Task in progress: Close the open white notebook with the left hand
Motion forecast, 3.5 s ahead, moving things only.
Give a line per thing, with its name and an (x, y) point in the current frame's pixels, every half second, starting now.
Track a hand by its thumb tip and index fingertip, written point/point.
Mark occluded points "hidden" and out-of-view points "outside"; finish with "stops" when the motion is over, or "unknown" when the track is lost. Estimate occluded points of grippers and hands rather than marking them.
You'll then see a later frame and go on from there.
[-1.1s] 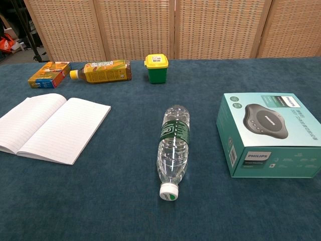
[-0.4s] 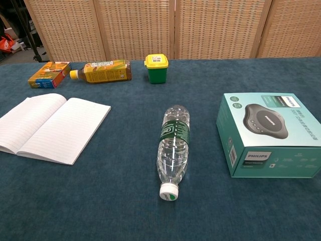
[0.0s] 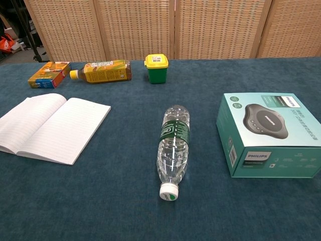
white lined notebook: (44, 127) (44, 127) (44, 127) (47, 124) (50, 116) (58, 119) (67, 130) (67, 130)
left robot hand: outside (0, 138)/(6, 105) (0, 138)/(11, 104) (0, 136)/(13, 103) (1, 129)/(23, 95) (9, 125)/(40, 89) (19, 127)/(50, 86) outside

